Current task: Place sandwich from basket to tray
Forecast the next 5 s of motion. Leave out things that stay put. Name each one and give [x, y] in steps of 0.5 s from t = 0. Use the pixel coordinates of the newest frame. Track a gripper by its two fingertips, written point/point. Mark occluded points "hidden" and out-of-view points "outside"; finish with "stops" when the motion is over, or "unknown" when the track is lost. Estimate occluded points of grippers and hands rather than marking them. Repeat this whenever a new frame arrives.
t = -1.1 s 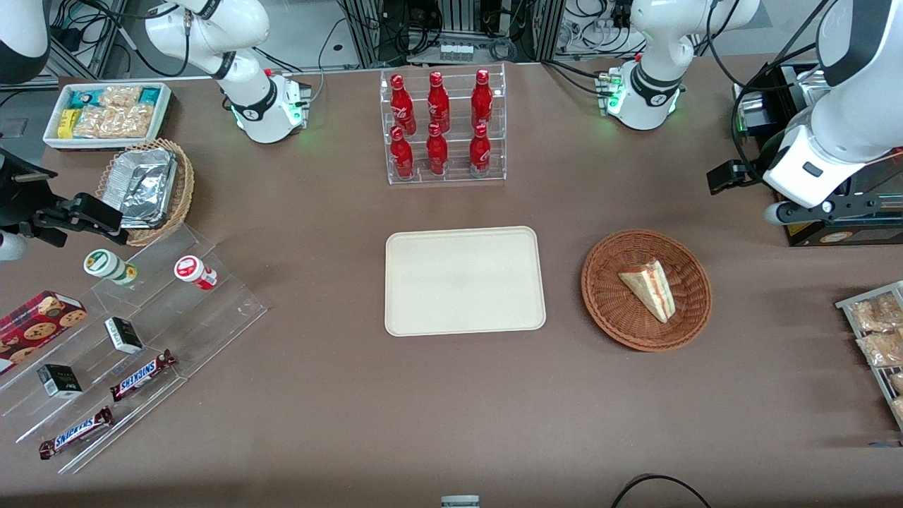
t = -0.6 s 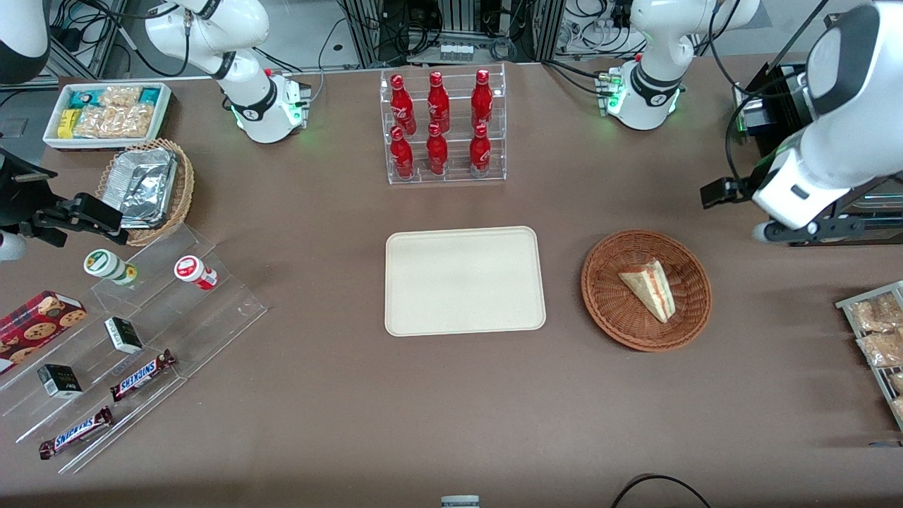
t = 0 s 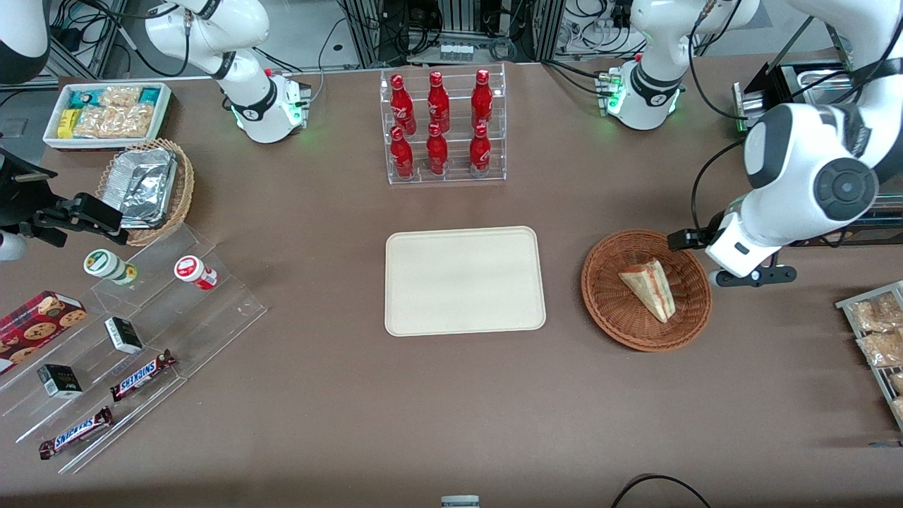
triangular sandwich: [650, 288] [650, 288] [650, 288] [650, 288] [651, 284] [631, 277] [578, 280] [526, 290] [494, 292] [470, 289] [463, 287]
gripper: [675, 247]/[719, 243] [652, 274]/[689, 257] [640, 287]/[670, 264] [635, 287]/[661, 267] [645, 276]/[652, 272] [631, 260]/[637, 258] [570, 259]/[576, 258] [523, 274]/[529, 272] [491, 281]/[497, 280] [465, 275]/[471, 274] [450, 267]/[455, 266]

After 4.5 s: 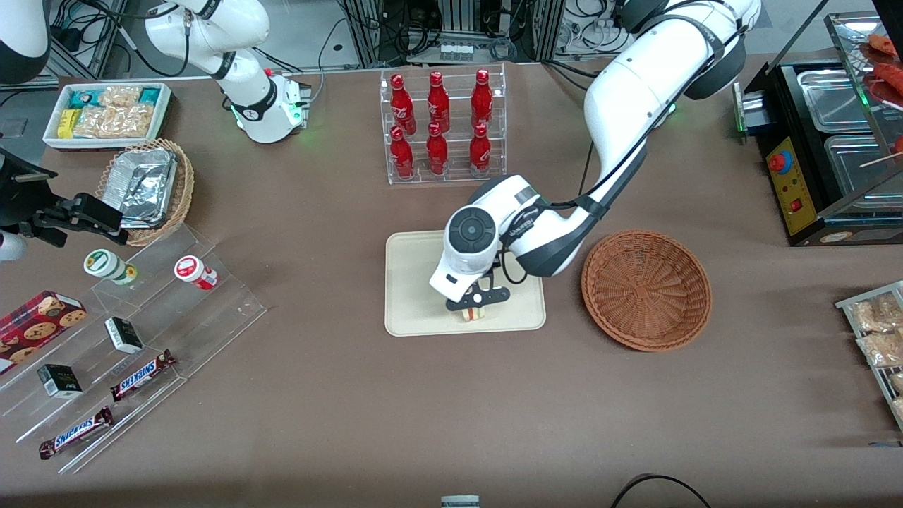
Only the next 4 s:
gripper: [465, 275]/[471, 274] [450, 267]/[455, 266] [441, 271]/[463, 267] [450, 272]/[490, 263] [485, 268]/[528, 257] [555, 277]/[600, 265] [610, 276]/[658, 264] [639, 247]/[689, 240] [697, 207]/[750, 205]

